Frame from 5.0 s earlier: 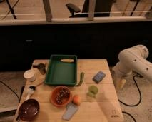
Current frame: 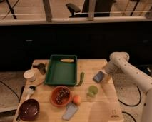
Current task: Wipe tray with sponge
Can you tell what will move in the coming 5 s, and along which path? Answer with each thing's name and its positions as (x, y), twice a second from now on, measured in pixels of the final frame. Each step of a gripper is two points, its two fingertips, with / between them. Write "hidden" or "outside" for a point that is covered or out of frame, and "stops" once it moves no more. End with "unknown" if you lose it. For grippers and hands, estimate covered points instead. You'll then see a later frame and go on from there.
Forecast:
robot's right gripper: (105, 83)/(102, 70) (104, 83)/(102, 71) (104, 83)/(102, 71) (104, 83)/(101, 71) (103, 83)/(101, 71) (103, 83)/(101, 71) (103, 83)/(101, 71) (103, 82)/(101, 72) (102, 79)/(102, 75) (102, 77)/(102, 76) (102, 76)/(102, 75)

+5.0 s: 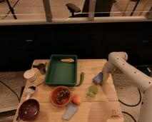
blue-gray sponge: (99, 79) (96, 78) (94, 77) (92, 76) (89, 75) (87, 75) (85, 74) (82, 73) (80, 72) (78, 71) (75, 70)
robot's right gripper: (102, 76)/(102, 75) (102, 75)/(101, 74) (100, 73)/(100, 72) (98, 72)/(98, 70) (95, 69)/(95, 68) (91, 67)/(91, 66) (87, 66)/(87, 65) (82, 66)/(82, 65) (80, 66)/(80, 65) (78, 67)/(78, 66) (77, 66)/(77, 65)

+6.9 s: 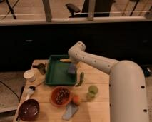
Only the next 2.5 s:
blue-gray sponge: (72, 68) (72, 68) (72, 68) (71, 69) (71, 69) (68, 69)
robot's right gripper: (73, 65)/(73, 64) (73, 65)/(73, 64) (73, 65)/(73, 64) (73, 65)/(72, 64) (73, 65)/(72, 64) (68, 65)/(68, 65)

